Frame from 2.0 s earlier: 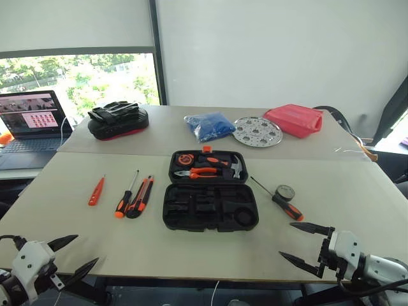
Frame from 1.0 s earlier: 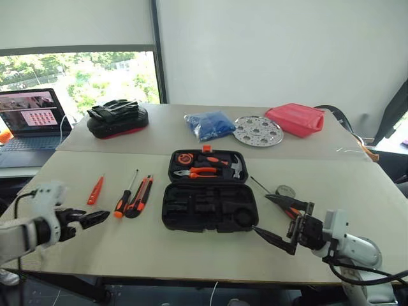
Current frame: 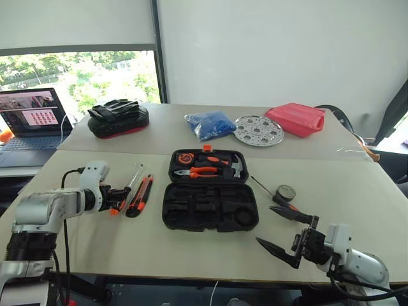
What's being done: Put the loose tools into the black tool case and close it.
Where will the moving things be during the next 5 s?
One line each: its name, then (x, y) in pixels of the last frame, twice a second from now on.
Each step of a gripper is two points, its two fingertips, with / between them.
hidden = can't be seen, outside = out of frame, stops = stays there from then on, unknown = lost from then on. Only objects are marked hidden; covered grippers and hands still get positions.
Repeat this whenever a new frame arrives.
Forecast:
black and orange screwdriver: (124, 194) (177, 175) (194, 183) (196, 189) stops
black and orange screwdriver: (282, 203) (291, 207) (286, 204) (286, 204) (286, 204) (286, 204) (288, 205) (288, 207) (281, 203) stops
orange voltage tester pen: hidden (106, 187) (99, 189) (99, 189) (100, 189) (100, 189) (103, 188) (105, 189) (95, 193) (102, 190) (98, 191)
orange and black utility knife: (140, 197) (148, 194) (143, 196) (143, 196) (143, 196) (143, 196) (145, 195) (147, 196) (139, 199) (145, 196) (142, 197)
roll of black tape: (286, 193) (294, 197) (289, 194) (289, 194) (289, 194) (289, 194) (291, 195) (291, 196) (284, 193) (288, 194) (288, 194)
left gripper: (127, 194)/(131, 190) (177, 174)/(178, 179) (190, 180)/(193, 185) (191, 187)/(193, 191) (194, 183)/(196, 189) (198, 175)/(201, 183) (197, 184)/(198, 188) (199, 185)/(200, 189) (140, 180)/(149, 194) (106, 219)/(119, 243) (142, 212)/(154, 238)
right gripper: (269, 207)/(256, 238) (287, 208)/(271, 237) (294, 205)/(272, 231) (295, 206)/(272, 231) (291, 207)/(269, 233) (287, 209)/(266, 234) (286, 208)/(266, 234) (285, 207)/(265, 233) (300, 213)/(278, 237) (321, 224)/(298, 244) (303, 207)/(287, 220)

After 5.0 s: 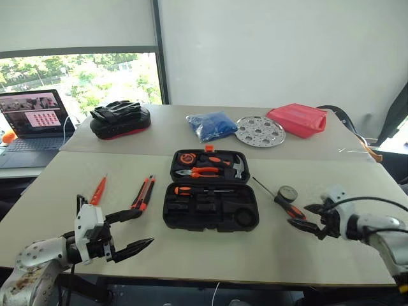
black and orange screwdriver: (284, 204) (280, 203) (286, 205) (235, 194) (224, 196) (226, 196) (224, 197) (222, 198) (221, 198) (219, 198) (224, 199)
left gripper: (142, 212)/(154, 238) (142, 210)/(155, 236) (143, 210)/(156, 235) (141, 208)/(155, 233) (144, 209)/(158, 236) (146, 210)/(159, 236) (144, 208)/(158, 233) (143, 206)/(157, 231) (143, 208)/(157, 233) (142, 211)/(156, 235) (108, 215)/(126, 236)
right gripper: (303, 207)/(287, 220) (293, 201)/(279, 210) (294, 208)/(286, 214) (248, 191)/(245, 200) (237, 189)/(235, 200) (238, 189)/(237, 199) (231, 187)/(230, 198) (225, 191)/(223, 198) (220, 192)/(218, 198) (216, 193)/(213, 198) (231, 185)/(231, 189)

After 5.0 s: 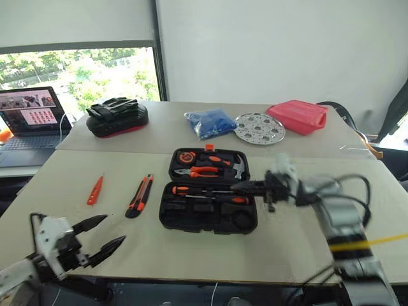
orange voltage tester pen: (96, 191) (94, 192) (94, 191) (96, 189) (118, 186) (174, 187) (189, 197) (191, 200) stops
left gripper: (108, 215)/(126, 236) (27, 241)/(59, 243) (96, 189)/(106, 188) (102, 187)/(109, 188) (117, 187)/(121, 186) (169, 184)/(170, 191) (184, 194)/(185, 200) (186, 196)/(187, 203) (194, 184)/(193, 198) (194, 184)/(193, 195) (193, 194)/(193, 198)
right gripper: (231, 185)/(231, 189) (280, 198)/(271, 226) (255, 178)/(247, 210) (253, 187)/(247, 219) (260, 194)/(252, 226) (270, 198)/(262, 230) (271, 203)/(260, 235) stops

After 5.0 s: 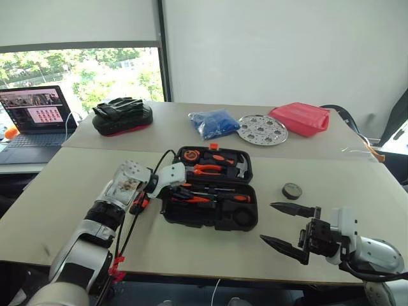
orange and black utility knife: (143, 194) (141, 196) (142, 196) (144, 194) (144, 192) (160, 186) (198, 214) stops
left gripper: (193, 194)/(193, 198) (186, 197)/(187, 203) (66, 215)/(90, 230) (118, 185)/(138, 195) (146, 189)/(155, 191) (159, 180)/(165, 190) (194, 211)/(196, 222) (198, 203)/(196, 221) (205, 187)/(203, 211) (194, 202)/(197, 207) (188, 201)/(190, 208)
right gripper: (270, 204)/(259, 235) (272, 202)/(261, 232) (270, 205)/(259, 234) (263, 194)/(252, 224) (262, 198)/(250, 227) (267, 201)/(256, 230) (268, 203)/(256, 232) (269, 203)/(256, 233) (269, 202)/(256, 231) (268, 201)/(256, 230) (280, 206)/(266, 233)

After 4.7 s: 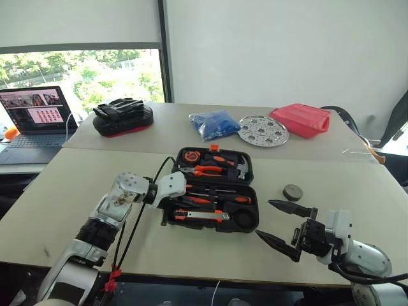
roll of black tape: (293, 193) (292, 193) (292, 193) (291, 192) (289, 191) (287, 188) (251, 182) (249, 196) (248, 210) (245, 218) (242, 219)
left gripper: (196, 203)/(198, 207) (183, 200)/(186, 209) (171, 198)/(174, 210) (159, 197)/(162, 215) (153, 201)/(157, 228) (166, 198)/(172, 226) (166, 200)/(171, 229) (156, 196)/(162, 218) (147, 192)/(153, 206) (148, 189)/(153, 196) (162, 190)/(164, 193)
right gripper: (268, 201)/(255, 230) (288, 209)/(273, 235) (307, 216)/(290, 240) (321, 214)/(303, 237) (307, 185)/(295, 206) (282, 186)/(276, 197) (252, 183)/(247, 192) (257, 188)/(253, 198) (262, 193)/(259, 204) (262, 194)/(260, 203) (256, 192)/(254, 195)

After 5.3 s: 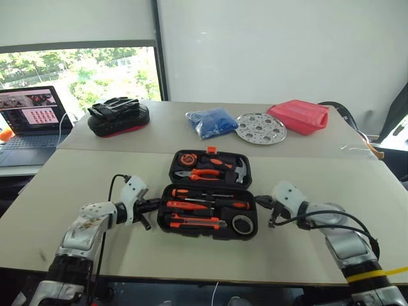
black tool case: (208, 196) (210, 206) (203, 207) (200, 207) (201, 208) (202, 208) (204, 205) (206, 201) (208, 217) (206, 231) (205, 239)
black and orange screwdriver: (196, 194) (195, 204) (190, 205) (187, 205) (188, 205) (189, 205) (190, 206) (191, 209) (191, 219) (189, 219) hidden
black and orange screwdriver: (224, 203) (225, 212) (219, 214) (215, 215) (217, 215) (218, 215) (219, 216) (222, 217) (224, 227) (222, 229) hidden
orange voltage tester pen: (188, 206) (189, 218) (182, 218) (178, 217) (179, 217) (180, 217) (182, 219) (185, 224) (185, 233) (183, 235) hidden
orange and black utility knife: (196, 222) (199, 235) (190, 236) (186, 235) (186, 236) (187, 236) (190, 237) (195, 242) (196, 253) (193, 254) hidden
roll of black tape: (242, 225) (247, 233) (240, 236) (235, 238) (236, 240) (237, 239) (240, 239) (246, 240) (248, 251) (245, 254) hidden
left gripper: (161, 200)/(161, 205) (160, 215)/(160, 220) (153, 209)/(154, 214) (151, 194)/(155, 199) (169, 177)/(168, 181) (169, 178)/(167, 182) (164, 179)/(164, 183) (157, 182)/(159, 186) (156, 195)/(158, 201) (146, 202)/(161, 228) (129, 215)/(135, 236)
right gripper: (256, 197)/(254, 200) (260, 213)/(258, 217) (256, 212)/(254, 218) (253, 195)/(249, 203) (241, 182)/(238, 187) (243, 183)/(241, 187) (247, 182)/(245, 186) (252, 180)/(250, 185) (262, 196)/(257, 204) (268, 201)/(257, 230) (271, 240)/(272, 258)

